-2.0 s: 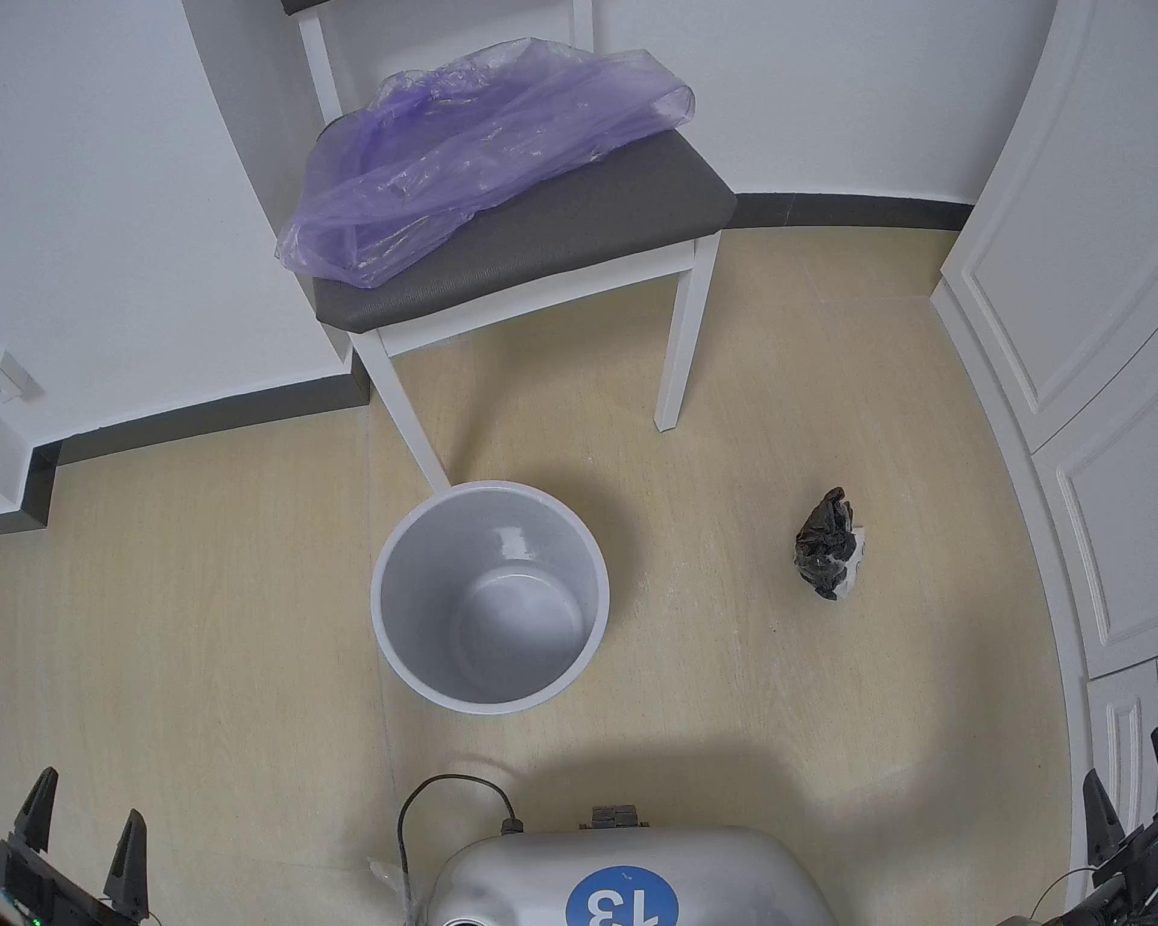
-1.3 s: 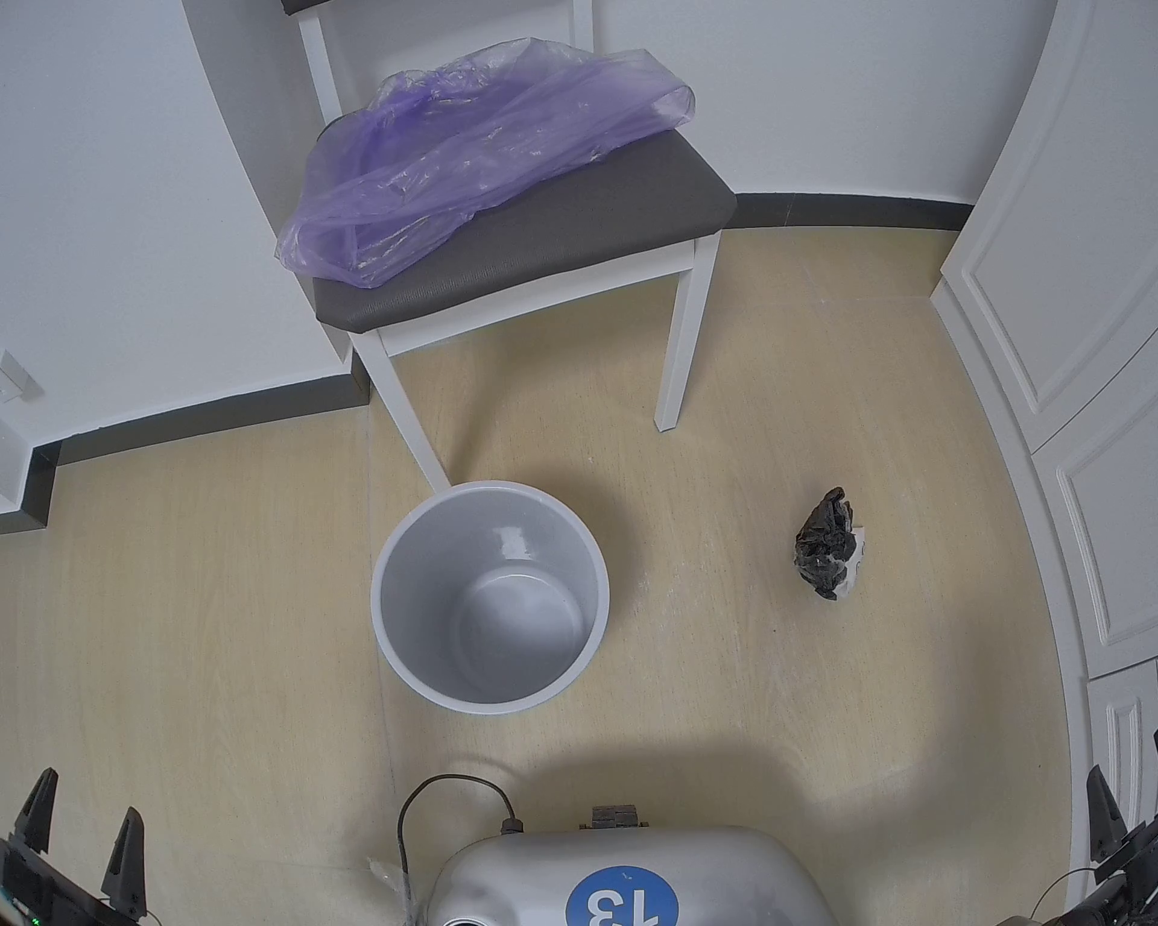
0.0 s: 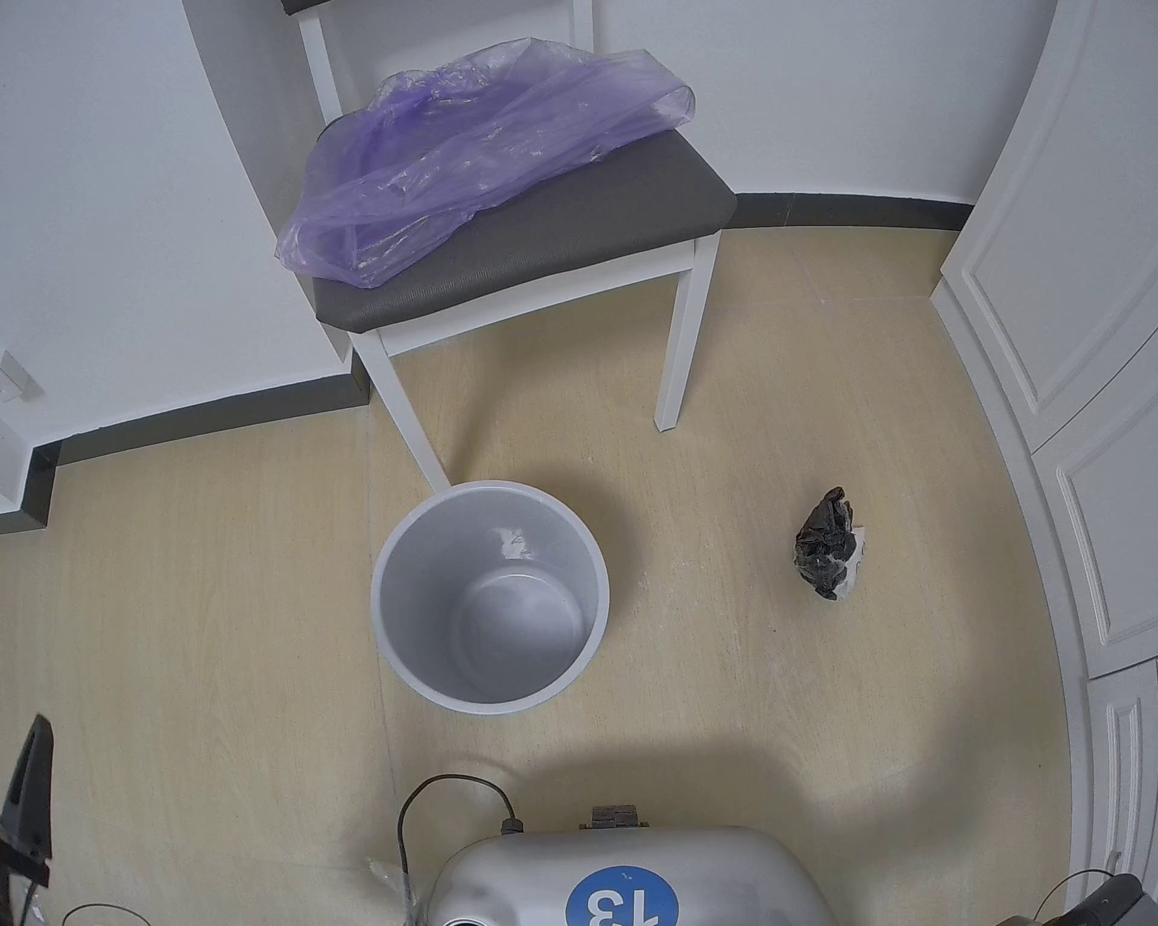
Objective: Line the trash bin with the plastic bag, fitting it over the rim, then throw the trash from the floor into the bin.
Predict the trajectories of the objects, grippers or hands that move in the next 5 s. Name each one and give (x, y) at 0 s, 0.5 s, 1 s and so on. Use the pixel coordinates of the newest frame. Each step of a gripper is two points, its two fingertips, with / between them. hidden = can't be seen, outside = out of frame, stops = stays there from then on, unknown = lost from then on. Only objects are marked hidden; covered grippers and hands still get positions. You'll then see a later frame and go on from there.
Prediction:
robot's left gripper: outside/(55, 714) (67, 456)/(154, 511) (164, 295)/(266, 325) (227, 255)/(331, 292) (245, 234)/(346, 272) (229, 234)/(330, 264) (211, 243)/(308, 271) (214, 229)/(313, 253) (217, 230)/(316, 255) (238, 236)/(305, 254) (276, 238)/(281, 239)
robot's right gripper: outside (1136, 370)/outside (1070, 398)/(1134, 436) stops

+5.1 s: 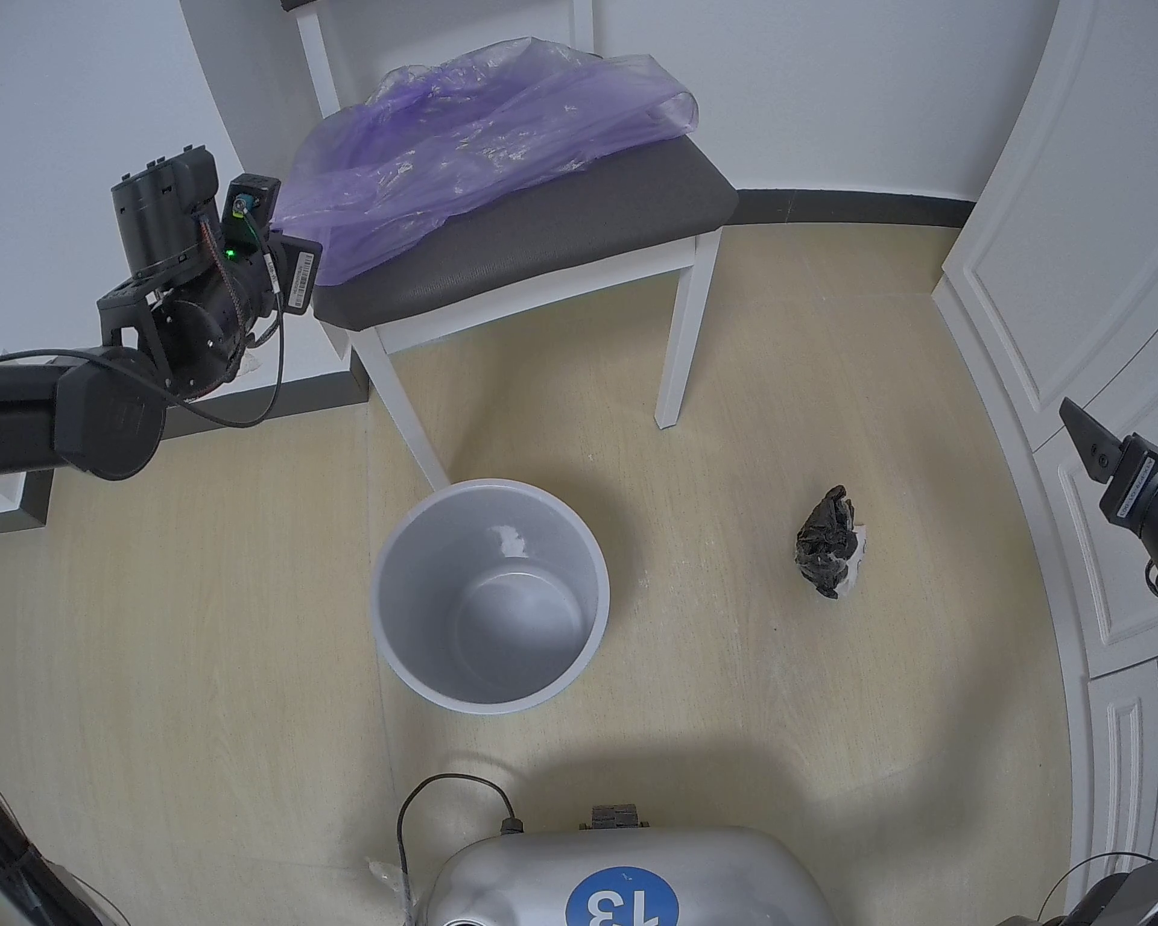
purple plastic bag: (467, 150) (489, 145) (511, 140) (540, 144) (597, 187) (654, 230) (666, 281) (666, 333) (666, 322) (673, 300) (667, 296)
robot's left gripper: (281, 232)/(286, 233) (329, 181)/(335, 182) (353, 135)/(360, 137) (516, 85)/(524, 87) (678, 19)/(690, 22) (659, 25)/(672, 29) (670, 11)/(684, 14) (671, 10)/(684, 14) outside outside outside
robot's right gripper: (1071, 404)/(1135, 440) (1066, 404)/(1131, 440) (1042, 430)/(1109, 456) (987, 438)/(1058, 463) (933, 455)/(1009, 480) (926, 478)/(1001, 496) (877, 533)/(955, 545) (866, 550)/(942, 557) (880, 536)/(932, 563) (882, 525)/(926, 563) (869, 530)/(907, 572)

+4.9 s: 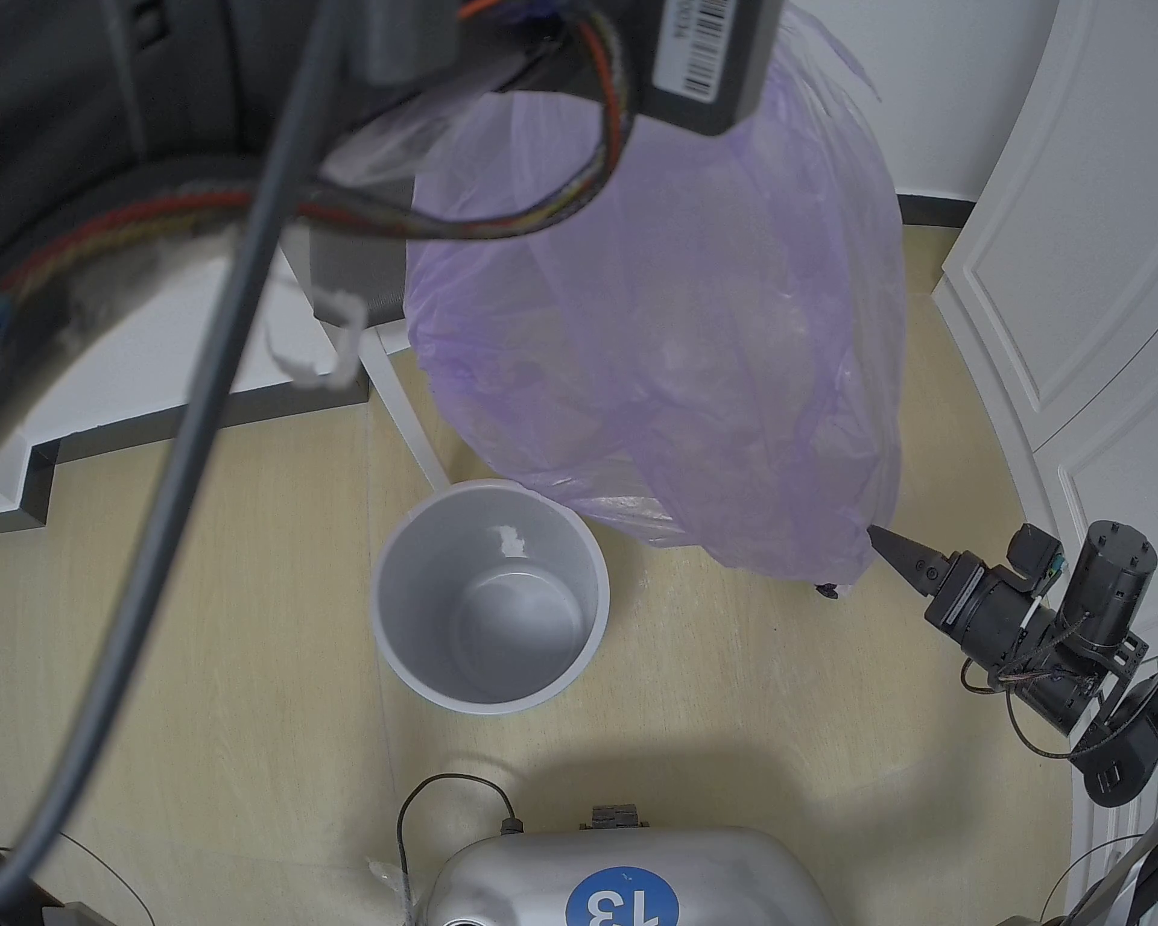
purple plastic bag: (668, 295) (662, 302) (671, 309) (699, 318) (727, 327) (735, 329) (742, 330) (748, 330) (746, 329) (732, 335) (729, 346)
robot's right gripper: (871, 531)/(912, 571) (845, 549)/(882, 587) (827, 561)/(864, 600) (828, 535)/(862, 584) (818, 556)/(857, 603) (827, 550)/(867, 595) (843, 552)/(887, 590) (847, 555)/(892, 593) (842, 567)/(887, 604) (840, 573)/(876, 617) (837, 575)/(867, 627)

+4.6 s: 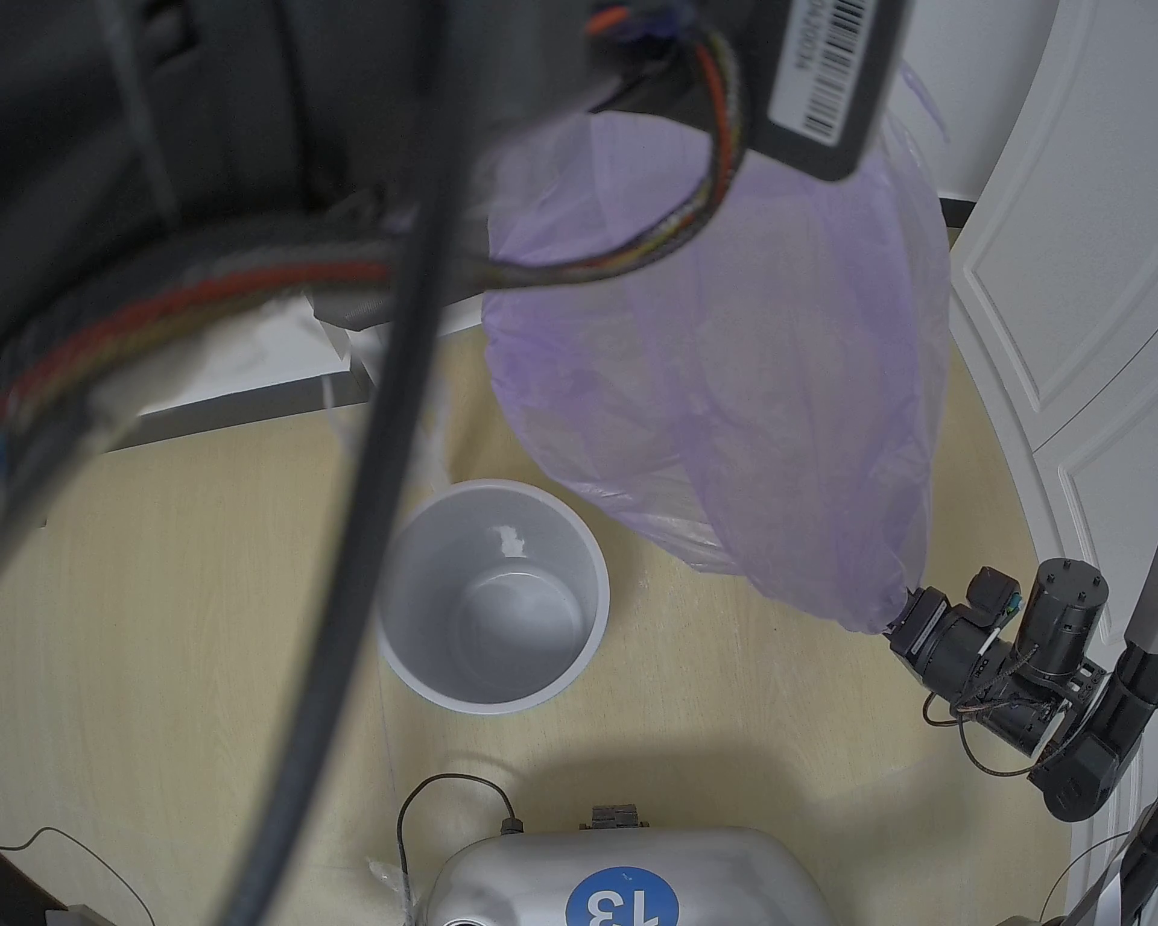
purple plastic bag: (729, 336) (728, 348) (728, 360) (714, 387) (684, 408) (650, 449) (622, 530) (598, 623) (590, 650) (581, 634) (570, 599)
robot's left gripper: outside outside outside (681, 7)/(695, 11) (472, 154)/(481, 158) (366, 303)/(374, 307) (299, 443)/(305, 447) (279, 567)/(285, 572) (290, 582)/(295, 587) (276, 570)/(281, 574) (262, 582)/(267, 585)
robot's right gripper: (838, 575)/(873, 622) (838, 575)/(866, 626) (853, 594)/(854, 596) (880, 550)/(882, 552) (910, 577)/(912, 578) (942, 588)/(946, 588) (931, 653)/(935, 651) (902, 633)/(906, 630) (880, 582)/(884, 578) (891, 579)/(895, 575) (901, 597)/(903, 593)

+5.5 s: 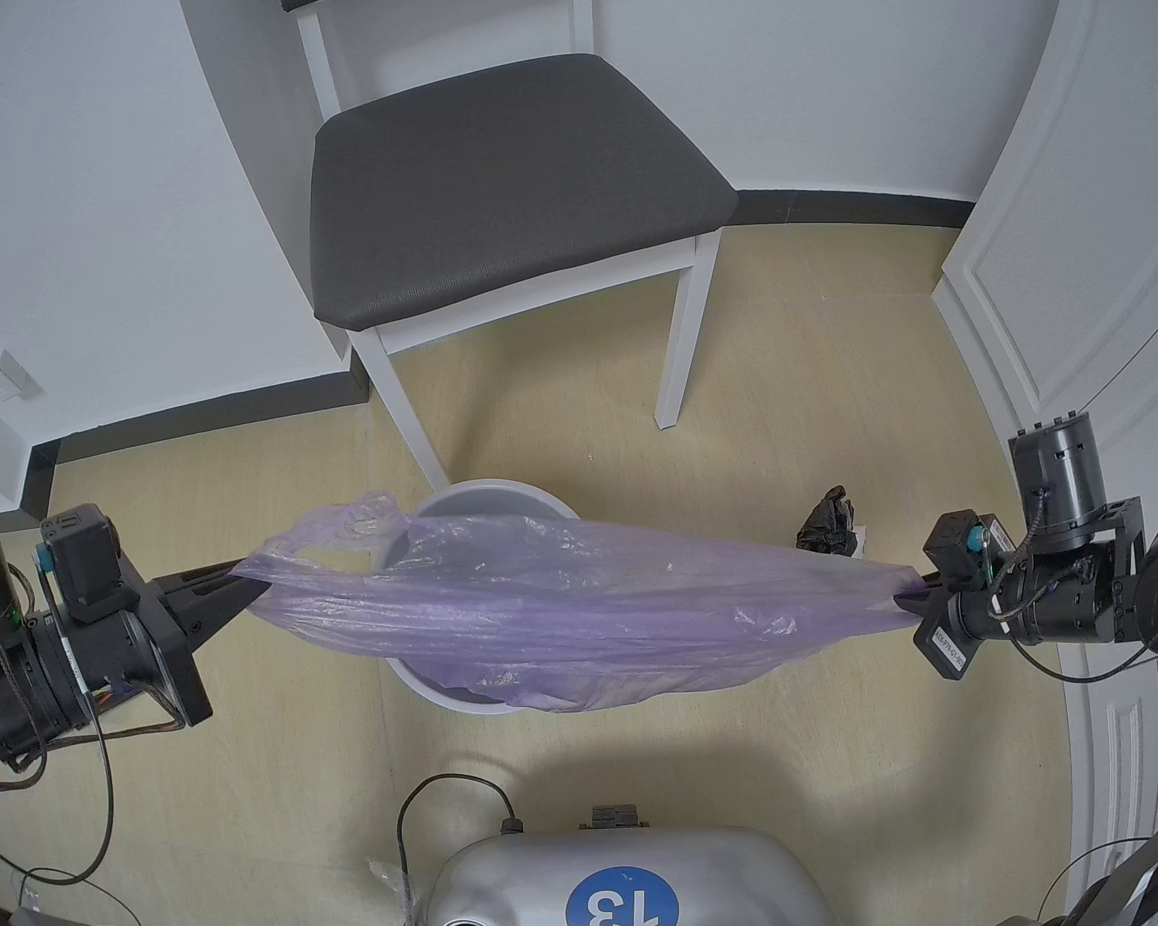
purple plastic bag: (575, 606) (612, 590) (617, 573) (588, 529) (558, 522) (534, 547) (519, 571) (514, 588) (517, 607) (525, 630) (532, 632)
robot's left gripper: (272, 572)/(276, 576) (371, 506)/(375, 510) (422, 483)/(427, 486) (437, 456)/(443, 458) (400, 452)/(405, 453) (391, 480)/(396, 481) (404, 516)/(409, 517) (418, 534)/(423, 536) (426, 547)/(431, 549) (429, 549)/(434, 551) (421, 544)/(425, 545)
robot's right gripper: (902, 593)/(904, 589) (852, 483)/(855, 478) (768, 423)/(772, 419) (668, 353)/(673, 350) (682, 324)/(688, 322) (604, 377)/(610, 374) (569, 455)/(575, 452) (574, 484)/(579, 480) (590, 539)/(595, 535) (600, 546)/(605, 542) (613, 537)/(618, 534)

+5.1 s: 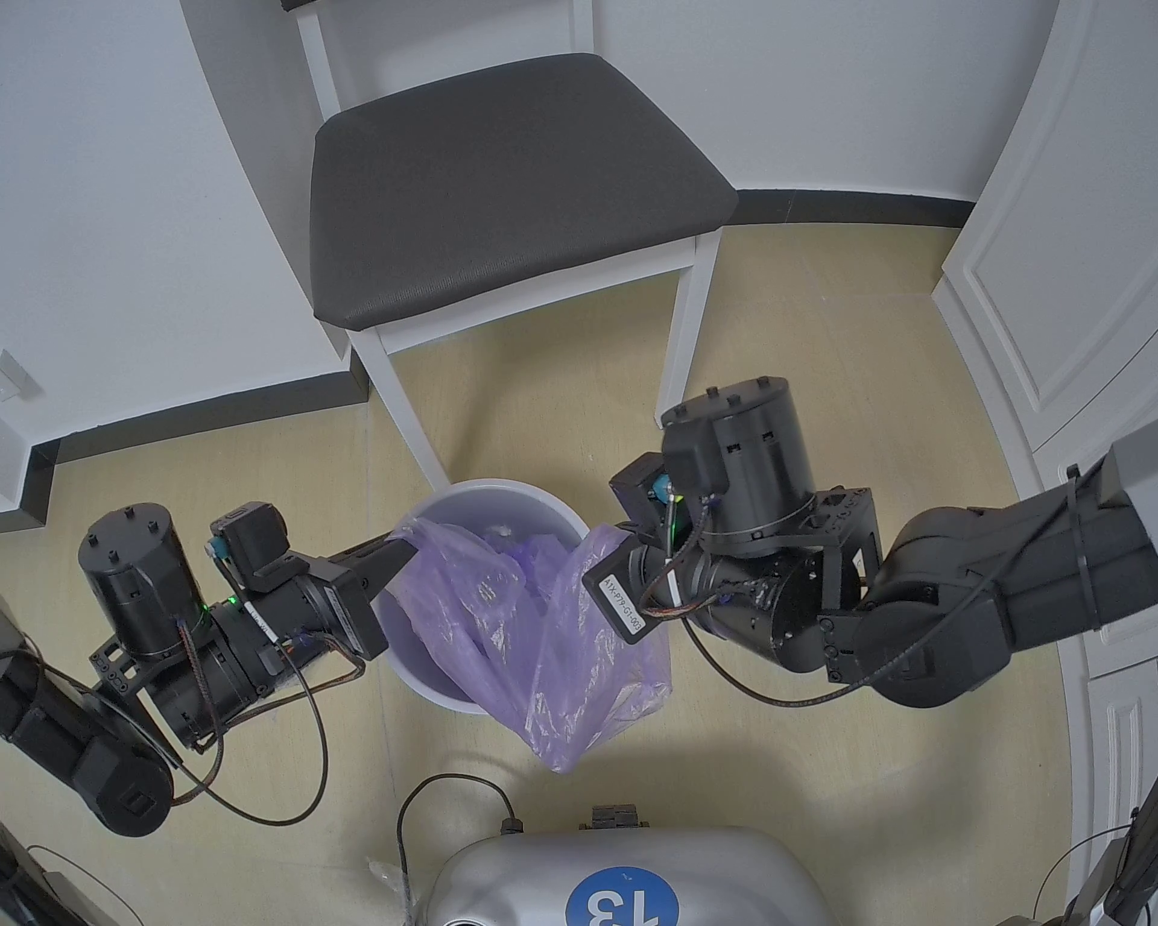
purple plastic bag: (534, 631) (534, 631) (518, 626) (507, 619) (510, 625) (513, 631) (516, 647) (519, 665) (519, 661) stops
robot's left gripper: (424, 543)/(428, 543) (416, 543)/(420, 543) (374, 543)/(377, 543) (334, 563)/(337, 563) (312, 564)/(315, 565) (307, 583)/(310, 584) (306, 632)/(310, 634) (300, 642)/(304, 645) (313, 653)/(316, 655) (330, 637)/(333, 639) (334, 626)/(338, 627)
robot's right gripper: (612, 537)/(617, 533) (606, 538)/(610, 535) (601, 520)/(606, 517) (650, 479)/(654, 476) (728, 511)/(732, 508) (749, 547)/(753, 544) (763, 600)/(767, 596) (788, 625)/(792, 621) (754, 630)/(757, 626) (712, 601)/(716, 598) (742, 571)/(745, 568)

